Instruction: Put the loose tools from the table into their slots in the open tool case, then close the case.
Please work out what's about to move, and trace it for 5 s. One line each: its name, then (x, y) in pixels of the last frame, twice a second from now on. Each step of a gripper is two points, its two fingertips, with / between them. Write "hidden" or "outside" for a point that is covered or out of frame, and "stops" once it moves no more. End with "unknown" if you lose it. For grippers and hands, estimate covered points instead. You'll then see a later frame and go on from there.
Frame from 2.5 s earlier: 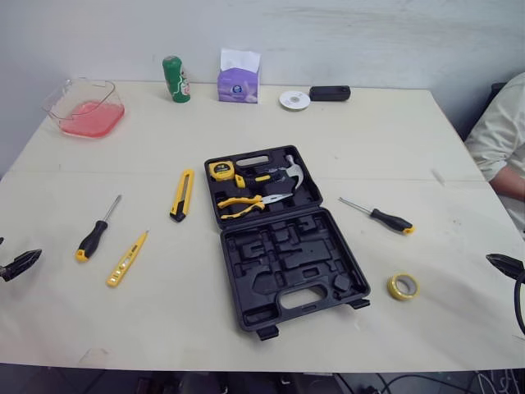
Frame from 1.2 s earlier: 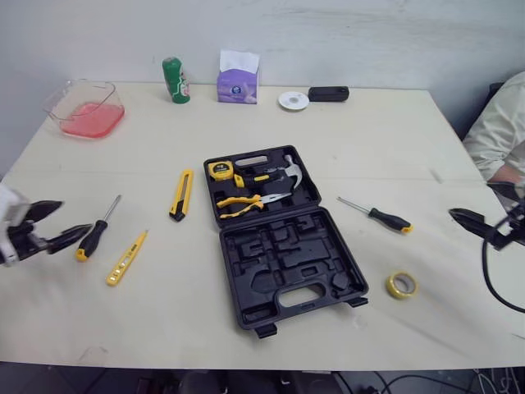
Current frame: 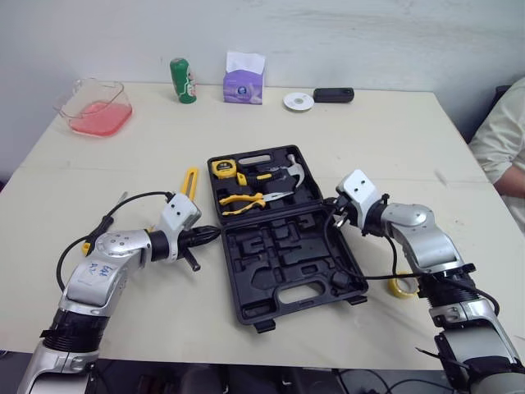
black plastic tool case: (281, 236) (276, 249) (272, 260) (269, 266) (269, 271) (272, 270) (267, 271) (269, 270) (272, 269) stops
black and yellow flathead screwdriver: (102, 227) (102, 228) (102, 229) (104, 228) (107, 227) (111, 226) (106, 228) (108, 226) (113, 222) (132, 225) (181, 235)
black and yellow Phillips screwdriver: (384, 216) (385, 217) (386, 219) (389, 221) (393, 224) (396, 225) (394, 224) (395, 225) (398, 226) (399, 226) (402, 227)
yellow voltage tester pen: (133, 254) (133, 255) (133, 255) (134, 255) (136, 254) (140, 254) (135, 258) (137, 255) (141, 252) (142, 251) (146, 249)
yellow utility knife: (187, 192) (187, 193) (188, 193) (190, 193) (192, 193) (196, 193) (191, 194) (194, 193) (199, 191) (200, 191) (203, 189)
left gripper: (220, 229)/(221, 232) (215, 233)/(216, 237) (205, 237)/(206, 241) (175, 239)/(176, 243) (124, 244)/(126, 248) (24, 256)/(32, 260) (48, 237)/(80, 250) (83, 232)/(113, 244) (101, 230)/(122, 239) (130, 232)/(136, 238) (180, 237)/(182, 245)
right gripper: (322, 204)/(323, 199) (321, 220)/(322, 216) (329, 236)/(329, 232) (367, 244)/(369, 240) (416, 255)/(424, 248) (480, 266)/(513, 245) (440, 242)/(468, 215) (343, 234)/(355, 191) (295, 234)/(300, 183) (295, 240)/(301, 190) (308, 262)/(315, 215)

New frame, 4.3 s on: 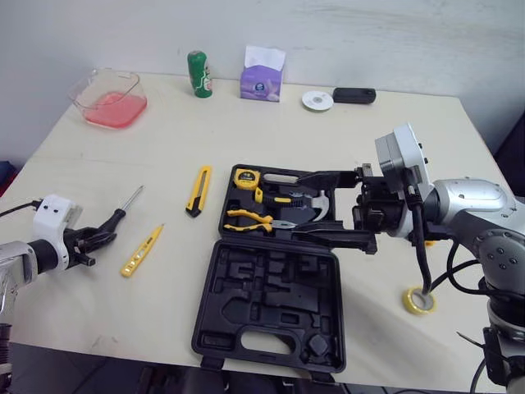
black plastic tool case: (272, 269) (275, 269) (278, 268) (281, 268) stops
black and yellow flathead screwdriver: (113, 221) (161, 231) (209, 240) (258, 250) (265, 250) stops
yellow voltage tester pen: (141, 252) (145, 250) (148, 247) (152, 245) (152, 245) (151, 245) (151, 245) (152, 245) (153, 245) (156, 245) (159, 245)
yellow utility knife: (199, 191) (202, 190) (205, 189) (208, 187) (208, 187) (208, 187) (209, 187) (210, 187) (210, 187) (212, 191) (214, 193)
left gripper: (110, 230)/(117, 236) (160, 235)/(164, 242) (210, 241)/(210, 249) (260, 246)/(257, 255) (266, 246)/(262, 255) (252, 231)/(246, 257) (249, 230)/(243, 254) (254, 244)/(252, 248) (254, 244)/(253, 248) (258, 247)/(255, 251) (261, 247)/(259, 251)
right gripper: (290, 231)/(295, 181) (303, 253)/(309, 205) (316, 276)/(323, 230) (328, 299)/(337, 254) (325, 295)/(336, 252) (326, 296)/(336, 253) (325, 292)/(334, 250) (320, 287)/(331, 246) (320, 290)/(331, 249) (324, 294)/(334, 254) (325, 294)/(336, 255)

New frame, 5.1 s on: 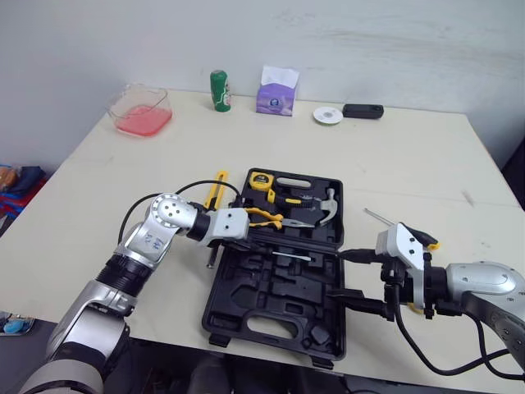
black plastic tool case: (282, 264) (285, 265) (287, 265) (287, 262) (288, 260) (289, 260) (285, 254) (283, 252) stops
black and yellow flathead screwdriver: (265, 252) (268, 253) (270, 254) (270, 250) (270, 247) (272, 246) (268, 242) stops
black and yellow Phillips screwdriver: (406, 230) (409, 231) (410, 233) (417, 232) (421, 231) (422, 231) (415, 226) (413, 223) (411, 223) (402, 200) (300, 220)
yellow utility knife: (215, 193) (218, 194) (221, 195) (219, 188) (218, 183) (219, 182) (216, 182) (214, 181) stops
left gripper: (262, 247)/(259, 251) (267, 248)/(264, 253) (269, 250)/(267, 254) (255, 239)/(253, 246) (189, 225)/(198, 234) (46, 205)/(79, 218) (126, 189)/(146, 213) (221, 165)/(230, 208) (271, 157)/(273, 210) (258, 177)/(262, 226) (220, 222)/(216, 266)
right gripper: (326, 294)/(336, 255) (328, 295)/(338, 256) (328, 295)/(339, 258) (337, 285)/(352, 248) (386, 275)/(407, 243) (496, 268)/(523, 245) (449, 242)/(480, 220) (413, 232)/(442, 212) (404, 233)/(423, 219) (399, 213)/(413, 204) (307, 234)/(311, 221)

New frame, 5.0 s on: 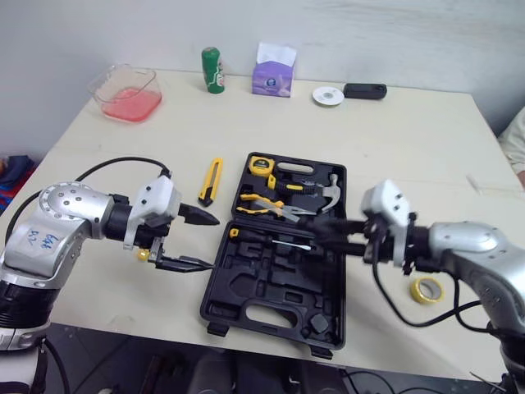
black and yellow Phillips screwdriver: (300, 220) (294, 259) (294, 259) (294, 259) (294, 259) (295, 260) (296, 261) stops
yellow voltage tester pen: (157, 237) (147, 241) (147, 241) (147, 241) (149, 242) (152, 242) (155, 242) (150, 244) stops
left gripper: (220, 222)/(216, 266) (239, 231)/(231, 277) (241, 232)/(233, 276) (243, 232)/(235, 276) (245, 231)/(237, 274) (247, 229)/(241, 272) (249, 227)/(244, 269) (158, 227)/(172, 252) (64, 233)/(93, 247) (57, 238)/(87, 251) (109, 240)/(131, 254)
right gripper: (307, 234)/(311, 221) (290, 263)/(294, 254) (285, 263)/(290, 247) (279, 263)/(286, 241) (277, 262)/(284, 242) (277, 261)/(282, 248) (278, 259)/(280, 254) (363, 259)/(378, 238) (454, 269)/(482, 244) (438, 272)/(462, 239) (347, 263)/(358, 217)

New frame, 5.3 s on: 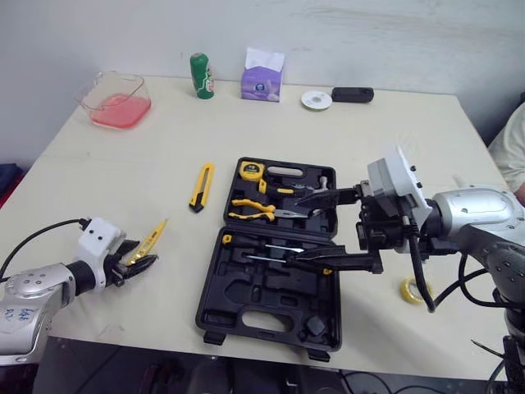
yellow voltage tester pen: (147, 244) (191, 253) (235, 262) (250, 267) (253, 265) (254, 264) (258, 264) stops
left gripper: (139, 241)/(158, 256) (182, 249)/(191, 263) (224, 256)/(223, 270) (242, 260)/(239, 273) (248, 255)/(241, 279) (249, 249)/(241, 279) (249, 254)/(247, 259) (247, 255)/(246, 259) (257, 254)/(255, 258) (261, 256)/(258, 261) (262, 259)/(259, 264)
right gripper: (293, 259)/(295, 204) (304, 275)/(307, 223) (316, 291)/(318, 242) (334, 298)/(339, 252) (333, 303)/(337, 256) (324, 299)/(329, 252) (320, 299)/(324, 250) stops

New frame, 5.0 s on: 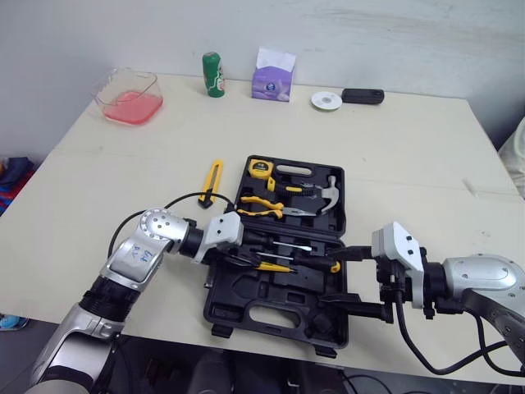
yellow utility knife: (211, 184) (211, 187) (210, 190) (206, 192) (204, 190) (203, 186) (203, 186) (204, 185) (212, 184) (244, 214) (270, 286)
left gripper: (262, 259)/(259, 264) (260, 262)/(258, 267) (258, 265)/(255, 270) (254, 264)/(251, 269) (214, 242)/(223, 252) (147, 222)/(178, 235) (150, 219)/(183, 225) (183, 190)/(207, 194) (203, 189)/(213, 196) (230, 208)/(233, 229) (257, 274)/(254, 295)
right gripper: (318, 300)/(326, 254) (318, 302)/(325, 256) (318, 303)/(325, 257) (318, 300)/(324, 255) (319, 276)/(328, 232) (324, 238)/(333, 198) (316, 233)/(325, 193) (301, 239)/(313, 196) (304, 248)/(319, 206) (335, 285)/(344, 242) (357, 320)/(363, 277)

